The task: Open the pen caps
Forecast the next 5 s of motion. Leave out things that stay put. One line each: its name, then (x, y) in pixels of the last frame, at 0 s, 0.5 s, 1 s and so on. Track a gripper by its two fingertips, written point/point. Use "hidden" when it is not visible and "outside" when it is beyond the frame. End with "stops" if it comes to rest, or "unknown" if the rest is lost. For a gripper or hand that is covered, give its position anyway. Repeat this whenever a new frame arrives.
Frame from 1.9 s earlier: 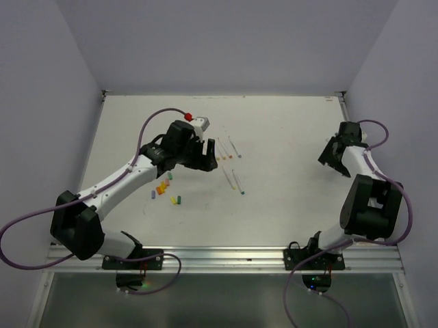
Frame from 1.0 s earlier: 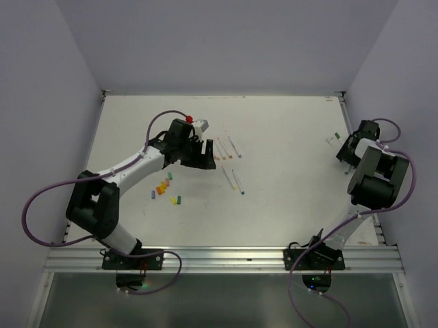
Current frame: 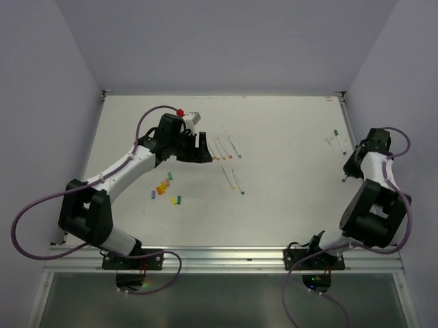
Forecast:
white pen with light green tip: (350, 169) (285, 165) (219, 171) (209, 167) (207, 165) (206, 166) (205, 168) (204, 171) (214, 186) (248, 163) (250, 172)
light green pen cap: hidden (264, 151) (213, 160) (202, 155) (199, 154) (200, 155) hidden hidden hidden hidden hidden
robot's left gripper: (197, 158)/(211, 159) (185, 163)/(199, 159) (190, 156)/(203, 151) (196, 154)/(208, 147) (199, 156)/(206, 151) (200, 156)/(205, 153) (202, 155)/(203, 155) (201, 157)/(202, 156) (183, 134)/(184, 133) (193, 160)/(194, 159) (195, 183)/(196, 182)
robot's right gripper: (348, 173)/(348, 174) (287, 165)/(288, 165) (221, 174)/(222, 174) (209, 169)/(210, 169) (208, 168)/(208, 168) (207, 169)/(207, 169) (203, 171)/(208, 170) (200, 168)/(200, 167) (208, 186)/(209, 185) (247, 159)/(248, 159) (250, 177)/(251, 176)

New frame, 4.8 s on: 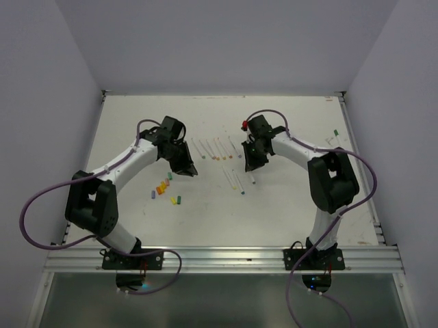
white pen with light green tip: (248, 171) (252, 174) (256, 177) (261, 177) stops
robot's left gripper: (195, 174)/(196, 173) (194, 192)/(196, 191) (190, 200)/(192, 200) (183, 208)/(192, 206) (192, 182)/(206, 180) (206, 172)/(219, 171) (207, 181)/(219, 181) (208, 183)/(220, 183) (207, 184)/(218, 183) (202, 188)/(213, 187) (202, 186)/(212, 184)
robot's right gripper: (248, 170)/(249, 169) (248, 176)/(251, 176) (243, 173)/(252, 172) (252, 157)/(261, 158) (279, 147)/(290, 150) (316, 146)/(335, 152) (333, 155)/(354, 159) (333, 149)/(350, 152) (341, 150)/(345, 150) (331, 149)/(333, 149) (313, 150)/(316, 150)

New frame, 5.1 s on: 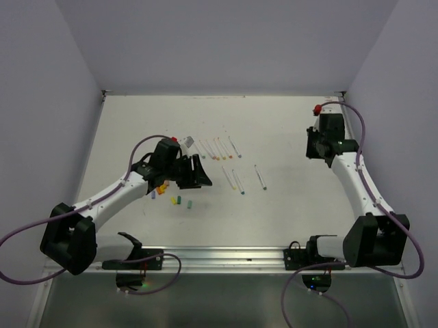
white pen with dark green tip: hidden (236, 169) (225, 168) (218, 169) (216, 169) (214, 171) (212, 169) (216, 167) (223, 174) (232, 179) (262, 159)
dark green pen cap: hidden (229, 158) (217, 157) (209, 158) hidden hidden hidden hidden hidden hidden hidden
robot's left gripper: (202, 185)/(211, 183) (208, 170)/(216, 165) (209, 158)/(215, 152) (210, 158)/(216, 152) (211, 158)/(215, 154) (213, 158)/(213, 157) (210, 158)/(211, 158) (208, 147)/(208, 147) (206, 148)/(207, 148) (203, 133)/(203, 133) (209, 163)/(209, 163)
robot's right gripper: (309, 152)/(311, 152) (250, 171)/(252, 171) (228, 174)/(229, 173) (222, 174)/(224, 174) (219, 176)/(221, 175) (214, 174)/(221, 172) (211, 167)/(211, 167) (207, 184)/(218, 180) (206, 170)/(207, 169) (227, 192)/(229, 191) (265, 159)/(267, 160)

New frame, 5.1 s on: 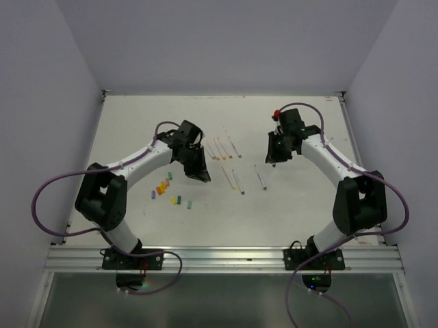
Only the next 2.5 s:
white pen with dark green tip: (272, 153) (275, 170) (274, 172) (268, 180) stops
robot's left gripper: (208, 179)/(209, 179) (203, 192)/(204, 191) (199, 202)/(199, 202) (194, 206)/(199, 205) (198, 187)/(209, 185) (200, 171)/(219, 167)
robot's right gripper: (267, 161)/(270, 161) (272, 179)/(275, 179) (272, 181)/(275, 180) (269, 178)/(274, 178) (266, 177)/(277, 177) (268, 181)/(291, 182)

